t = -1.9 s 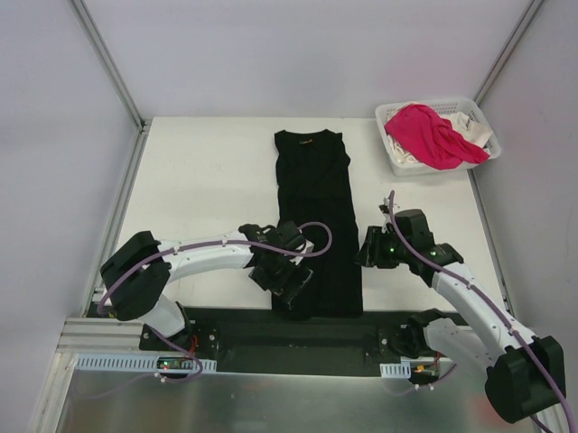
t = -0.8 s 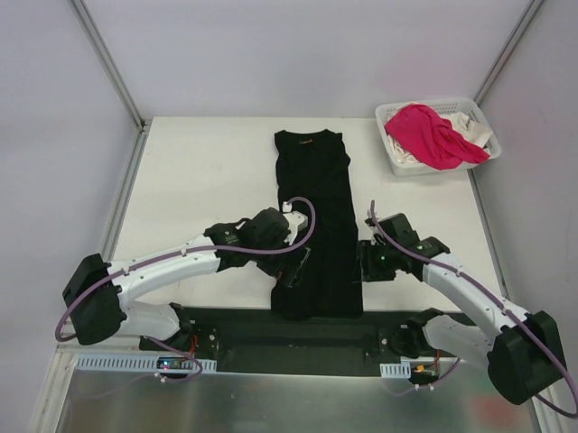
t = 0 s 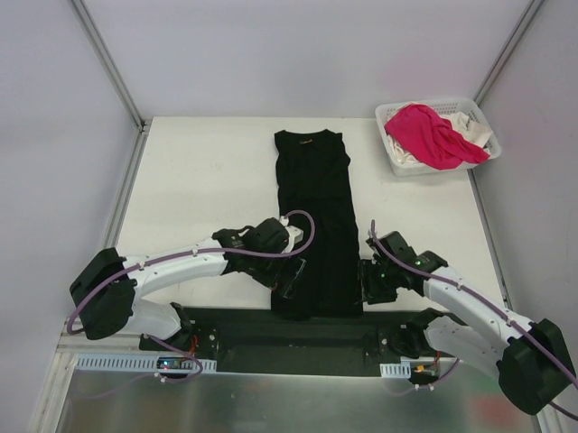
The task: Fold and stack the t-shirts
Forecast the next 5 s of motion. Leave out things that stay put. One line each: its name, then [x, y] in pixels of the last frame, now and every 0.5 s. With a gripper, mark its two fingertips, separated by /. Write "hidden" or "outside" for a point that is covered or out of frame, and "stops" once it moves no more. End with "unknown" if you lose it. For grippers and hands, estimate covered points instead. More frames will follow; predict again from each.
robot's left gripper: [269, 280]/[292, 294] [268, 285]/[291, 298] [270, 288]/[293, 300] [285, 293]/[289, 295] [287, 293]/[289, 294] [289, 278]/[291, 279] [285, 269]/[288, 271] [275, 281]/[294, 292] [273, 296]/[292, 307] [285, 292]/[303, 303] [289, 293]/[307, 305]
robot's right gripper: [354, 301]/[366, 302] [349, 304]/[362, 304] [348, 301]/[360, 302] [354, 301]/[354, 301] [353, 301]/[353, 301] [350, 289]/[350, 289] [348, 283]/[348, 283] stops

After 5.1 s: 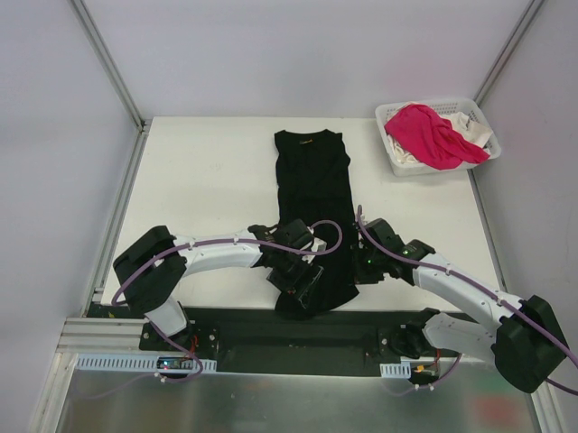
black t-shirt: [315, 224] [316, 223] [315, 220] [315, 212] [316, 201] [316, 194] [315, 191] stops
robot's left gripper: [289, 294]/[306, 305] [298, 299]/[298, 299] [297, 290]/[297, 290] [294, 266]/[294, 266] [291, 232]/[291, 232] [293, 230]/[293, 230] [288, 216]/[288, 216] [289, 208]/[289, 208] [290, 206]/[290, 206] [285, 205]/[297, 208] [275, 196]/[300, 202]
robot's right gripper: [348, 282]/[348, 282] [348, 282]/[348, 282] [347, 277]/[347, 277] [344, 264]/[344, 264] [345, 247]/[345, 247] [349, 222]/[349, 222] [344, 209]/[344, 209] [344, 202]/[344, 202] [342, 198]/[342, 198] [338, 196]/[342, 197] [335, 183]/[348, 186]

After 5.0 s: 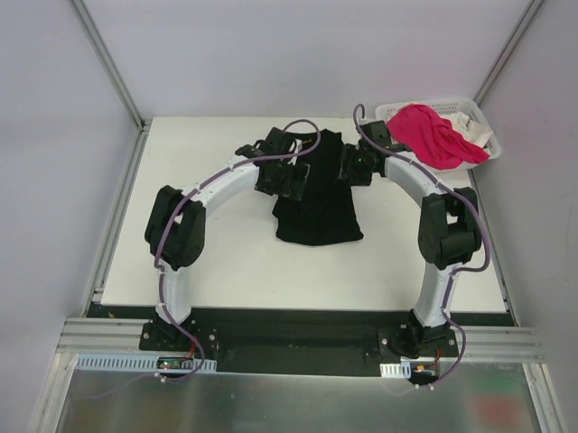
robot's left gripper: [275, 193]/[300, 200] [257, 180]/[286, 186] [266, 203]/[292, 216] [268, 206]/[292, 219] [268, 203]/[291, 220] [269, 203]/[290, 222] [267, 199]/[289, 218] [263, 198]/[286, 216] [262, 198]/[285, 216] [264, 201]/[286, 220] [265, 204]/[287, 223]
robot's right gripper: [336, 179]/[348, 183] [343, 186]/[356, 189] [328, 205]/[341, 206] [314, 200]/[327, 201] [310, 211]/[322, 211] [305, 205]/[317, 204] [305, 206]/[319, 206] [308, 208]/[319, 208] [317, 207]/[317, 207] [316, 188]/[316, 188] [317, 188]/[323, 188]

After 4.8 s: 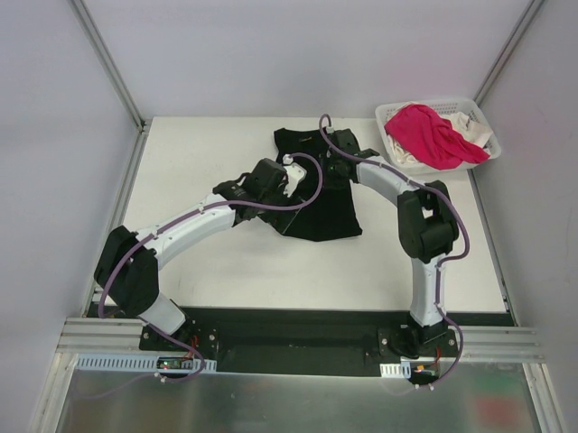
robot's left gripper: [265, 204]/[287, 222] [269, 204]/[291, 222] [278, 205]/[299, 222] [271, 195]/[295, 211] [268, 192]/[293, 208] [268, 193]/[292, 208] [268, 193]/[292, 209] [267, 193]/[292, 209] [270, 193]/[294, 209] [277, 193]/[300, 208] [275, 207]/[295, 224]
robot's right gripper: [317, 188]/[321, 188] [323, 181]/[332, 183] [333, 177]/[343, 179] [315, 191]/[325, 192] [307, 185]/[318, 186] [310, 190]/[310, 190] [313, 168]/[313, 168] [309, 175]/[322, 177] [320, 170]/[333, 171] [326, 181]/[339, 183] [323, 183]/[336, 185]

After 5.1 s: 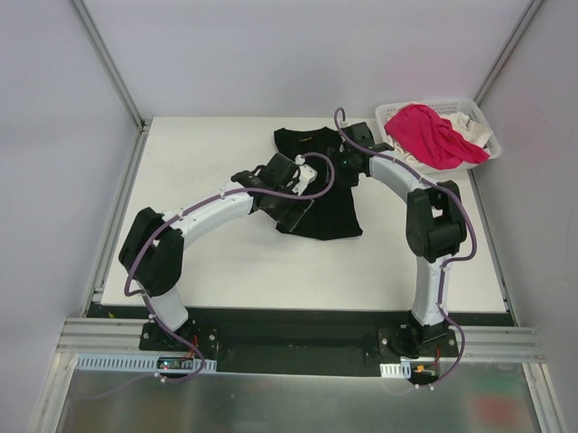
robot's left gripper: [276, 209]/[295, 225] [274, 225]/[289, 237] [278, 224]/[292, 235] [286, 226]/[288, 228] [285, 236]/[286, 236] [287, 235]/[288, 236] [287, 235]/[288, 236] [286, 238]/[287, 239] [283, 240]/[284, 241] [273, 235]/[284, 243] [280, 187]/[306, 205]
robot's right gripper: [323, 183]/[336, 185] [322, 180]/[334, 181] [322, 179]/[334, 181] [324, 179]/[333, 181] [322, 177]/[332, 179] [319, 187]/[329, 189] [316, 187]/[316, 187] [316, 182]/[316, 182] [324, 178]/[328, 179] [326, 175]/[333, 176] [332, 180]/[342, 181]

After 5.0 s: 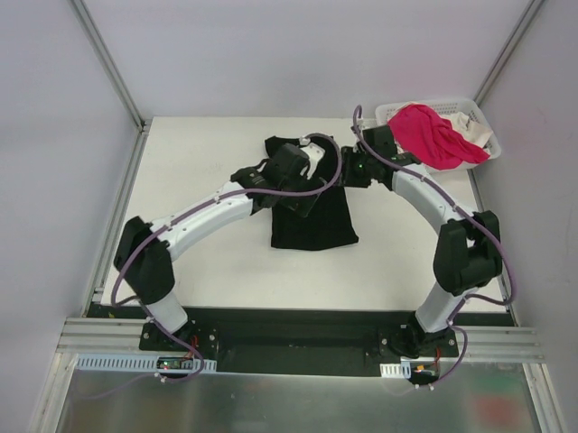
robot's left gripper: [282, 187]/[308, 205] [290, 200]/[313, 217] [286, 199]/[307, 214] [278, 203]/[300, 218] [274, 193]/[298, 207] [267, 201]/[292, 214] [276, 214]/[300, 228] [266, 243]/[288, 257] [274, 226]/[297, 240] [288, 212]/[309, 227] [283, 234]/[304, 248]
robot's right gripper: [332, 182]/[341, 183] [323, 198]/[332, 200] [315, 195]/[324, 196] [323, 193]/[331, 195] [330, 186]/[340, 188] [319, 207]/[329, 208] [321, 213]/[331, 215] [323, 214]/[333, 216] [327, 212]/[335, 214] [323, 211]/[336, 214] [325, 207]/[338, 210]

